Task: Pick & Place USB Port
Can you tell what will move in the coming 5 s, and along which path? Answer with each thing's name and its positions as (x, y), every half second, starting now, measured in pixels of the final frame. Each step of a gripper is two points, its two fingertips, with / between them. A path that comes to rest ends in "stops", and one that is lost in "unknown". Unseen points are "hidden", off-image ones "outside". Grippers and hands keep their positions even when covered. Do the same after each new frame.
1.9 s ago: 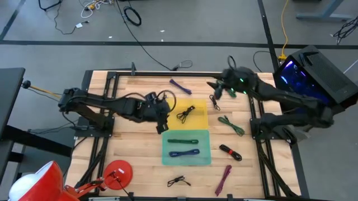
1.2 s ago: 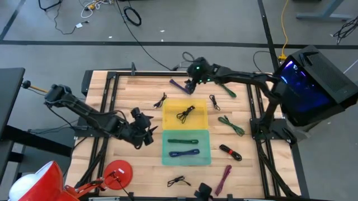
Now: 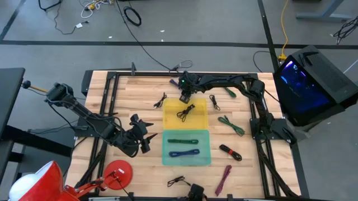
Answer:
blue cable bundle: (180, 87) (180, 87) (179, 88) (177, 97) (179, 132) (182, 154) (185, 154) (189, 154) stops
robot's left gripper: (154, 125)/(158, 134) (154, 125)/(158, 134) (154, 125)/(158, 134) (154, 123)/(158, 133) (154, 123)/(158, 132) (154, 123)/(158, 132) (154, 123)/(158, 132) (150, 104)/(156, 112) (145, 98)/(151, 103) (151, 100)/(157, 104) (154, 102)/(160, 107)
robot's right gripper: (183, 93)/(186, 88) (185, 91)/(185, 91) (182, 85)/(182, 84) (186, 99)/(186, 99) (191, 138)/(191, 138) (192, 155)/(192, 155) (191, 153)/(191, 150) (185, 140)/(185, 132) (186, 129)/(187, 121) (188, 131)/(188, 123) (189, 131)/(189, 123)

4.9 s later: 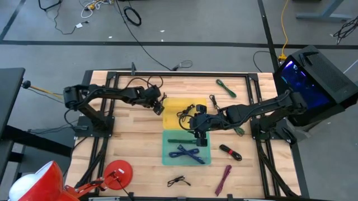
black USB cable: (161, 101) (161, 102) (160, 100) (161, 100) (169, 108) (179, 112) (178, 112) stops
robot's left gripper: (155, 102)/(160, 106) (158, 102)/(159, 103) (156, 102)/(156, 102) (151, 96)/(151, 96) (166, 114)/(166, 114) (174, 111)/(174, 111) (175, 110)/(176, 111) (175, 112)/(178, 118) (177, 126)/(178, 133) (179, 139)/(180, 147) (178, 142)/(179, 150)
robot's right gripper: (189, 131)/(189, 123) (189, 131)/(189, 123) (189, 131)/(189, 123) (190, 130)/(190, 121) (196, 119)/(198, 111) (198, 119)/(200, 111) (207, 111)/(210, 104) (215, 103)/(220, 97) (229, 96)/(234, 91) (227, 84)/(233, 81) (224, 87)/(229, 83)

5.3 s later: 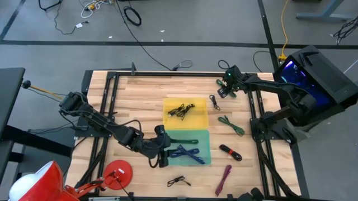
dark green cable bundle: (226, 88) (226, 88) (226, 88) (222, 90) (217, 87) (208, 97) (199, 124) (195, 142) (193, 157) (192, 160) (192, 160)
robot's left gripper: (178, 142)/(179, 150) (177, 143)/(178, 151) (177, 144)/(178, 152) (177, 144)/(178, 151) (177, 143)/(178, 151) (177, 139)/(178, 147) (177, 135)/(179, 143) (176, 130)/(178, 138) stops
robot's right gripper: (222, 89)/(227, 85) (223, 93)/(228, 89) (224, 96)/(229, 92) (226, 95)/(227, 95) (221, 89)/(221, 89) (214, 99)/(214, 99) (208, 128)/(208, 128) (198, 154)/(198, 154) (198, 153)/(198, 150) (212, 132)/(213, 127) (231, 124)/(234, 119)

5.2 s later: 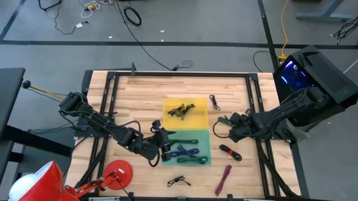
loose green cable bundle: (231, 126) (231, 126) (229, 123) (227, 120) (225, 117) (211, 134) (195, 152) (192, 155) stops
robot's left gripper: (176, 132)/(179, 140) (176, 133)/(179, 140) (176, 133)/(179, 140) (176, 133)/(179, 140) (176, 133)/(179, 140) (176, 129)/(179, 137) (177, 124)/(180, 131) (177, 125)/(180, 132) (177, 126)/(180, 133) (178, 128)/(181, 135) (179, 131)/(181, 138)
robot's right gripper: (233, 127)/(237, 122) (233, 130)/(238, 123) (232, 130)/(238, 124) (233, 130)/(234, 129) (232, 122)/(232, 121) (211, 130)/(211, 130) (198, 155)/(198, 154) (197, 157)/(197, 151) (203, 124)/(208, 115) (212, 99)/(218, 93) (211, 101)/(216, 95)

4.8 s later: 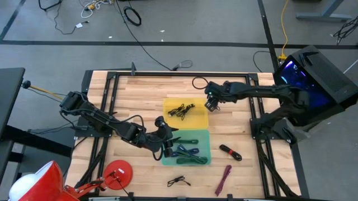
black USB cable: (215, 102) (215, 102) (215, 102) (213, 99) (211, 96) (201, 108) (194, 111) (193, 113) (194, 116) stops
robot's left gripper: (179, 130)/(181, 137) (179, 132)/(180, 139) (179, 132)/(180, 140) (179, 132)/(180, 140) (179, 132)/(180, 139) (178, 130)/(180, 138) (178, 130)/(181, 138) (178, 131)/(180, 138) (175, 152)/(176, 159) (169, 172)/(170, 179) (171, 174)/(173, 181)
robot's right gripper: (211, 99)/(217, 93) (213, 104)/(218, 98) (213, 107)/(218, 102) (220, 101)/(220, 101) (215, 94)/(215, 94) (205, 112)/(205, 112) (195, 113)/(195, 113) (192, 114)/(194, 109) (192, 110)/(195, 103) stops

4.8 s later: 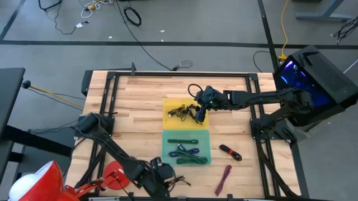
black USB cable: (178, 181) (178, 181) (178, 181) (178, 180) (178, 175) (180, 163) (181, 151) (182, 134) (183, 118) (182, 111) (181, 112)
robot's left gripper: (169, 175)/(171, 182) (172, 173)/(174, 181) (171, 175)/(174, 182) (172, 176)/(174, 183) (171, 182)/(171, 182) (171, 173)/(171, 174) (168, 134)/(168, 134) (174, 115)/(174, 116) (176, 111)/(176, 112) (177, 113)/(178, 120) (173, 132)/(174, 139)
robot's right gripper: (191, 106)/(194, 100) (191, 107)/(194, 101) (191, 107)/(194, 100) (191, 107)/(194, 100) (192, 107)/(194, 100) (192, 107)/(194, 100) (196, 119)/(197, 112) (213, 125)/(216, 117) (217, 131)/(220, 124) (223, 138)/(226, 131) (227, 145)/(231, 140)

